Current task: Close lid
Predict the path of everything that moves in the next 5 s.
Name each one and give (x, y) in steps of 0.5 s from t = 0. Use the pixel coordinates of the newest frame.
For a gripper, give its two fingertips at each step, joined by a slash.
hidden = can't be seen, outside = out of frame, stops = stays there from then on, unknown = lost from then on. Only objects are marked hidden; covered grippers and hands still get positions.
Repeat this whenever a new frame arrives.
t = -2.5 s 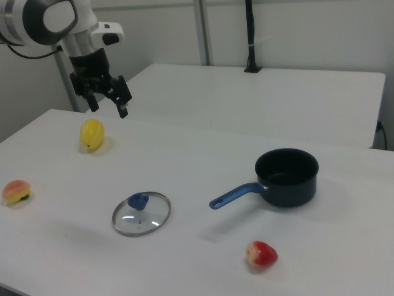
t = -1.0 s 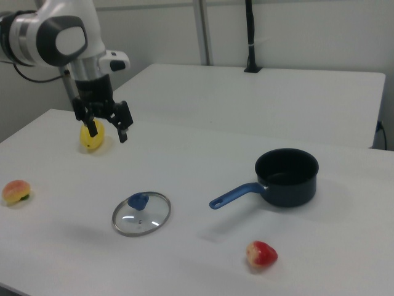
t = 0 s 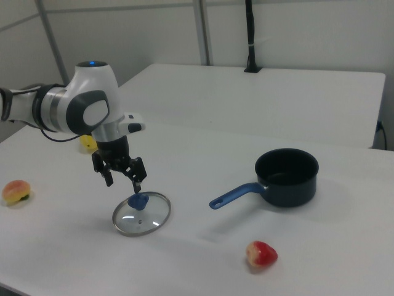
glass lid with blue knob: (142, 213) (142, 213) (141, 213) (141, 213) (140, 208) (137, 196) (148, 178) (167, 158) (189, 141) (231, 145) (261, 150)
gripper: (137, 192)/(112, 186) (144, 198)/(119, 192) (151, 203)/(126, 199) (149, 205)/(132, 202) (149, 205)/(132, 203) (147, 194)/(129, 192) (144, 164)/(126, 161) (155, 140)/(139, 136) (198, 133)/(182, 127) (241, 136)/(225, 129) (276, 143)/(260, 136)

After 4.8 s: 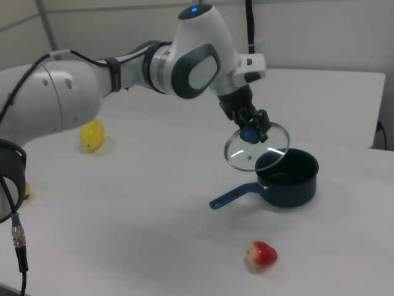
glass lid with blue knob: (257, 147) (269, 155) (281, 163) (287, 165) (288, 163) (288, 160) (288, 160) (287, 163) (286, 166) stops
gripper: (265, 140)/(248, 133) (288, 148)/(272, 141) (294, 157)/(278, 149) (296, 158)/(280, 151) (296, 155)/(280, 148) (296, 153)/(280, 146) (298, 150)/(282, 143) (296, 154)/(280, 147) (295, 157)/(279, 150) (295, 157)/(279, 150) (297, 158)/(276, 149)

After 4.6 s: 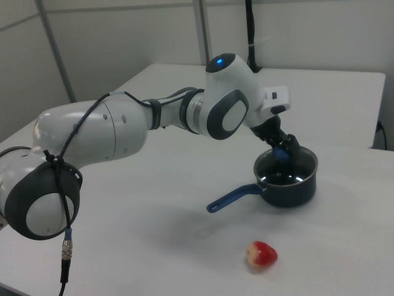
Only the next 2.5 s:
gripper: (295, 157)/(279, 150) (297, 158)/(275, 148) (293, 140)/(270, 131) (233, 125)/(211, 116) (168, 112)/(148, 101) (124, 111)/(102, 100)

